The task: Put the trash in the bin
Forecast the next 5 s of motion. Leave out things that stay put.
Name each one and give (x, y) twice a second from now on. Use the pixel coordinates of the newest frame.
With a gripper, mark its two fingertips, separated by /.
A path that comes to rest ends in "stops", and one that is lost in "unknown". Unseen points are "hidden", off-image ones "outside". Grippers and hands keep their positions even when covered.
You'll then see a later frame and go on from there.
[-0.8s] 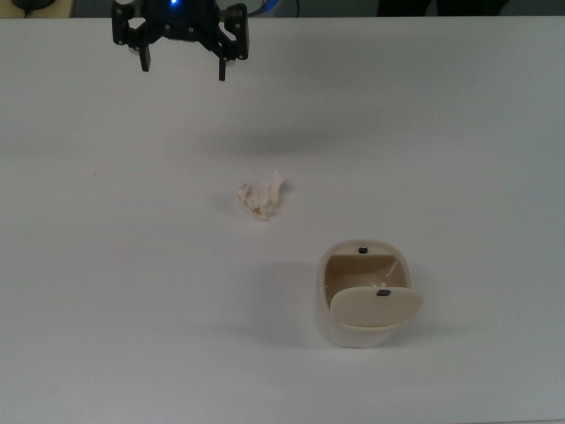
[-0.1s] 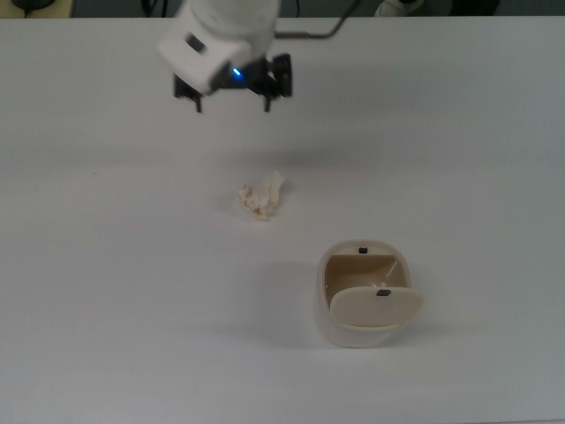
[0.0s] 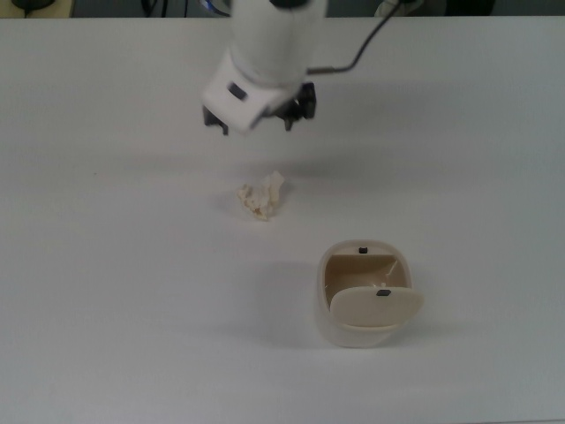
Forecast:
crumpled white tissue: (261, 196) (261, 196) (261, 196) (263, 202) (273, 208) (324, 224) (343, 269) (353, 285) stops
gripper: (226, 126)/(284, 123) (200, 178)/(253, 178) (211, 181)/(253, 179) (234, 195)/(248, 194) (241, 197)/(243, 197) (293, 206)/(295, 206) (347, 256)/(355, 255) (304, 253)/(348, 249) (227, 129)/(289, 133) (149, 29)/(218, 39) (148, 33)/(217, 43)

